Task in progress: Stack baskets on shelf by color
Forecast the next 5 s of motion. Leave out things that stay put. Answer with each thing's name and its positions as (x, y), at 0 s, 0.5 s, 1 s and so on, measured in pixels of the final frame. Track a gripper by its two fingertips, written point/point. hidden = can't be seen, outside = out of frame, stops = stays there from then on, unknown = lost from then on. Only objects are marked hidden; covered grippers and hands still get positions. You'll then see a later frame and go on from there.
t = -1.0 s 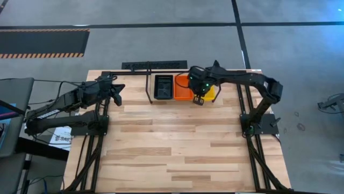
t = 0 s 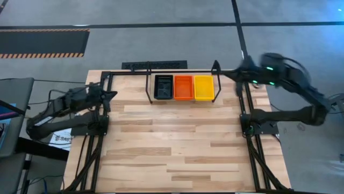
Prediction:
robot's left gripper: (119, 92)/(119, 92) (130, 100)/(130, 100) (131, 101)/(131, 101) (129, 102)/(129, 102) (129, 100)/(129, 100) (135, 108)/(135, 108) stops
robot's right gripper: (220, 74)/(220, 74) (231, 96)/(231, 96) (224, 111)/(224, 110) (219, 110)/(219, 109) (219, 110)/(219, 109) (220, 110)/(220, 109) (217, 114)/(216, 114) stops

